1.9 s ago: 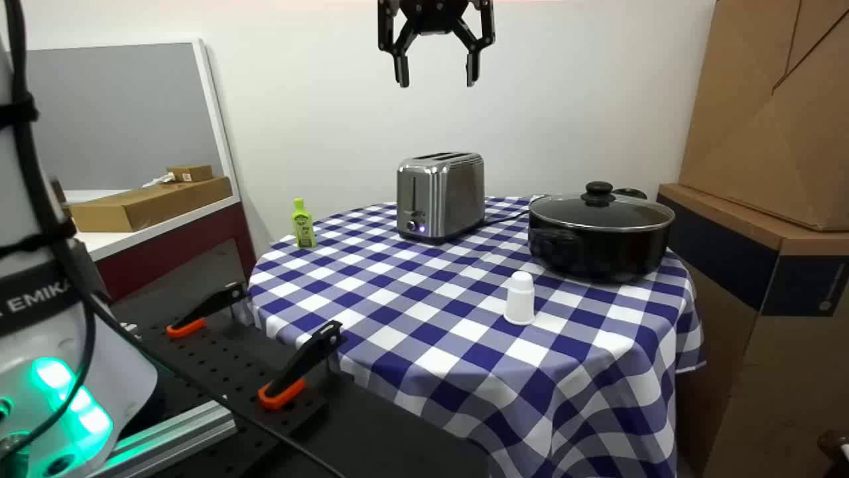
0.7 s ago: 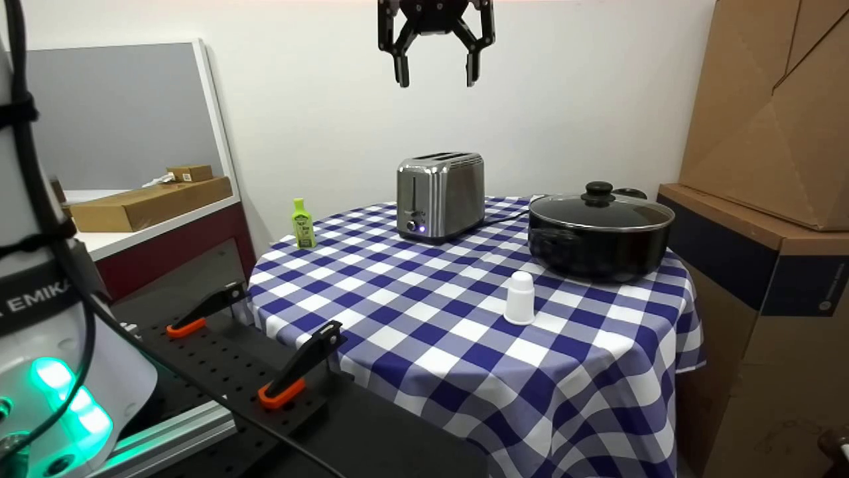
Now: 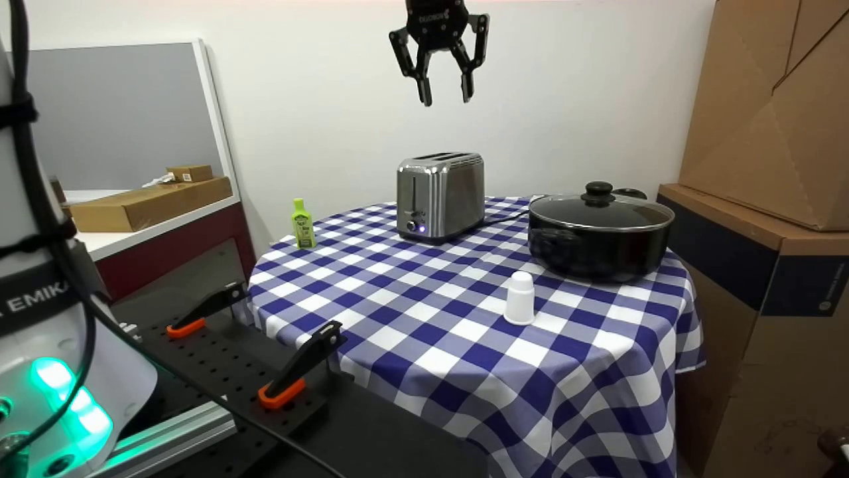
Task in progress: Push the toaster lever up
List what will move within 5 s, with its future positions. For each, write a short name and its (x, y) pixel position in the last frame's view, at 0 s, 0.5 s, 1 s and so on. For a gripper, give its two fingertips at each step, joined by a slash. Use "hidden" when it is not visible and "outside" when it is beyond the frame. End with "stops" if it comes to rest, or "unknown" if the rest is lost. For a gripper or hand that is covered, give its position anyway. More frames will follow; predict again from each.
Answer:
gripper: (469, 101)/(432, 106) (439, 128)/(435, 128) (435, 161)/(435, 161) (425, 190)/(424, 190) (426, 207)/(425, 207) (419, 223)/(419, 223) (418, 233)/(418, 233) stops

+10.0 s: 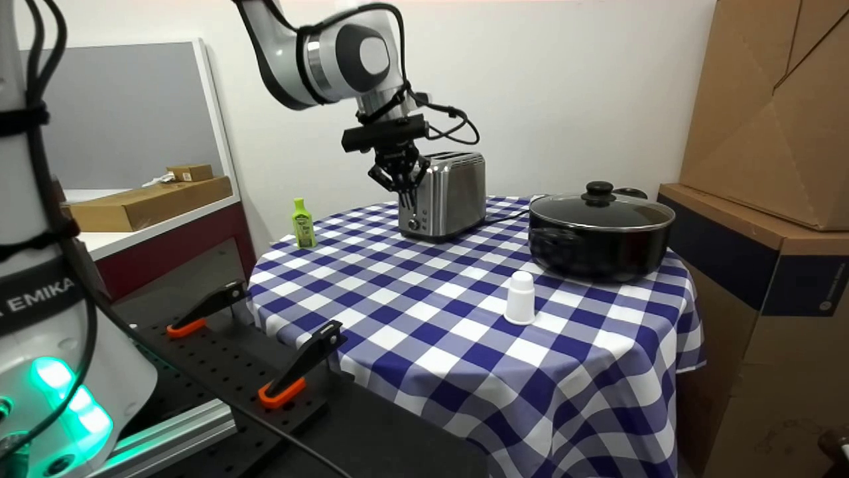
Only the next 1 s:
gripper: (410, 208)/(410, 208) (409, 155)/(409, 155) (386, 108)/(385, 108)

